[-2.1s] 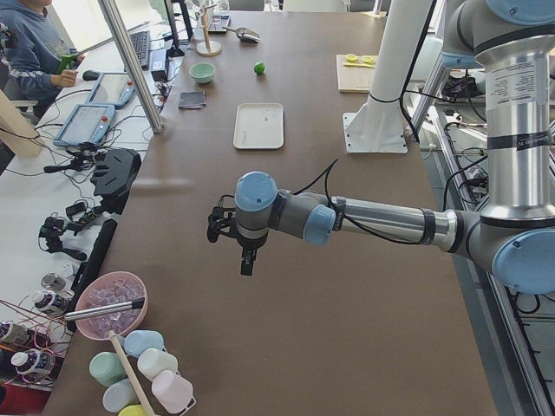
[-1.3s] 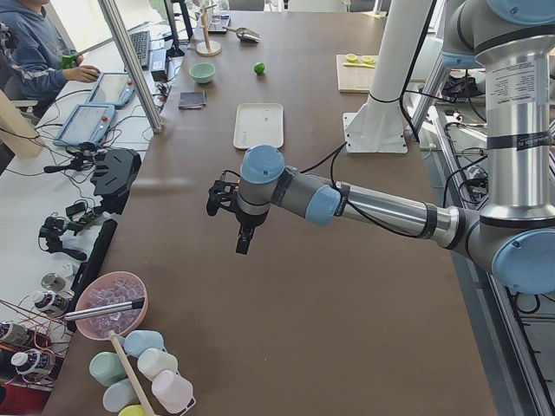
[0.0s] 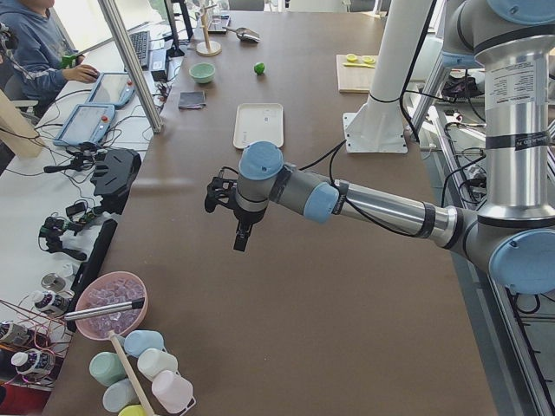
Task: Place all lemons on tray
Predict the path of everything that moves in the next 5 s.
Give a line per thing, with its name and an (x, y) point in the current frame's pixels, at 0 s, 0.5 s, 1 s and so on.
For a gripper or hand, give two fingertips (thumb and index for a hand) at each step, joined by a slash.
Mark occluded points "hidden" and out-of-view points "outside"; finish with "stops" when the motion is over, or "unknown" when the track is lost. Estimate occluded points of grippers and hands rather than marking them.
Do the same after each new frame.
hand on the right: (76, 57)/(84, 56) (76, 57)/(84, 57) (76, 57)/(84, 57) (76, 57)/(84, 57) (76, 57)/(84, 56) (76, 57)/(84, 56) (76, 58)/(84, 57) (75, 52)/(80, 51) (72, 43)/(75, 40) (70, 33)/(69, 29) (87, 31)/(88, 27)
robot's left gripper: (240, 247)/(248, 219) (241, 246)/(247, 218) (241, 223)/(246, 197) (236, 193)/(240, 171) (238, 178)/(238, 158) (244, 173)/(241, 154) (247, 172)/(244, 155) (249, 171)/(245, 154) (254, 176)/(251, 160) (255, 184)/(252, 170) (251, 190)/(248, 176)
robot's right gripper: (287, 11)/(286, 3) (287, 10)/(285, 3) (282, 11)/(280, 5) (273, 24)/(267, 18) (265, 48)/(257, 42) (261, 61)/(253, 55) (261, 67)/(254, 62) (263, 71)/(257, 66) (263, 72)/(258, 68) (259, 73)/(254, 69) (255, 75)/(250, 72)

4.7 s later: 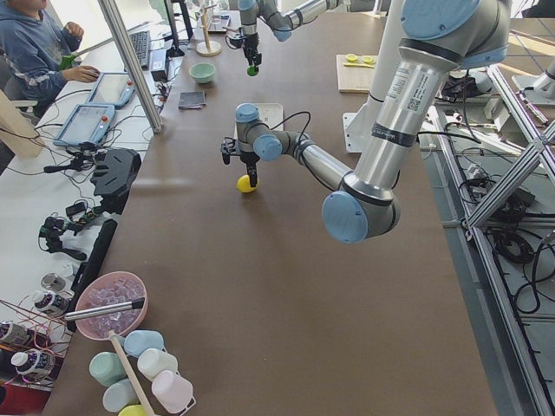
yellow lemon: (248, 183) (247, 176) (245, 168) (245, 141) (248, 132) hidden hidden hidden hidden (253, 136) (253, 136)
green lemon: (252, 70) (255, 80) (258, 90) hidden hidden hidden (263, 111) stops
hand on the right: (68, 29)/(67, 24) (104, 33)/(108, 29) (139, 36)/(147, 33) (133, 26)/(142, 23) (72, 6)/(73, 4) (60, 7)/(58, 3) (59, 13)/(56, 8) (64, 27)/(63, 21) (72, 46)/(76, 42) (77, 58)/(85, 56) (77, 58)/(84, 56)
robot's left gripper: (253, 187)/(251, 173) (249, 189)/(247, 177) (248, 174)/(246, 161) (248, 148)/(245, 136) (251, 137)/(249, 126) (252, 138)/(251, 125) (247, 148)/(246, 131) (228, 182)/(232, 164) (212, 232)/(223, 211) (227, 258)/(235, 234) (224, 267)/(233, 241)
robot's right gripper: (256, 73)/(251, 70) (255, 79)/(250, 76) (261, 94)/(257, 90) (266, 107)/(262, 103) (264, 108)/(259, 101) (257, 85)/(252, 77) (255, 62)/(250, 55) (258, 42)/(253, 35) (263, 23)/(261, 15) (273, 16)/(273, 9) (274, 16)/(274, 8)

